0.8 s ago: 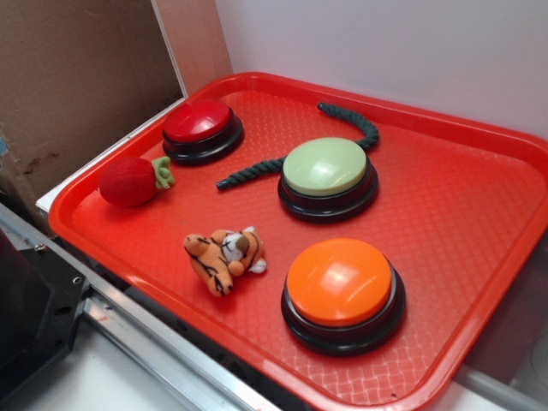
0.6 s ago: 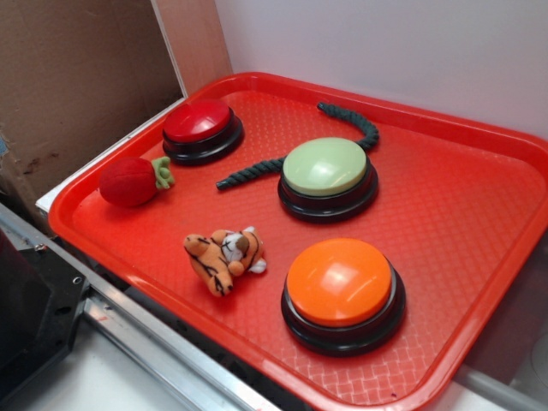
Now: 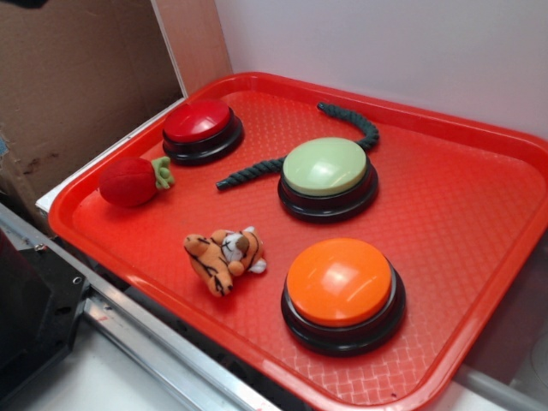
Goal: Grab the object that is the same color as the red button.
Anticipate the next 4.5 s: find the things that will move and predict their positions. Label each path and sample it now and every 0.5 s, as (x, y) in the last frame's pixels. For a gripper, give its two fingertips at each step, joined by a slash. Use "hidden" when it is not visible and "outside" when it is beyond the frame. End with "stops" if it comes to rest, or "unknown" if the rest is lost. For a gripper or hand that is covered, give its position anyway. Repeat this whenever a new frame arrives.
red plush strawberry: (135, 182) (135, 182) (135, 182) (135, 182) (135, 182) (135, 182) (135, 182) (136, 181) (131, 165) (86, 88)
robot's right gripper: outside (13, 32)/(53, 41) (76, 77)/(112, 95) (71, 100)/(100, 120) (47, 97)/(74, 120) (55, 112)/(82, 136) (64, 127)/(87, 154) (102, 175)/(120, 203) (117, 194)/(130, 216) (79, 119)/(102, 130)

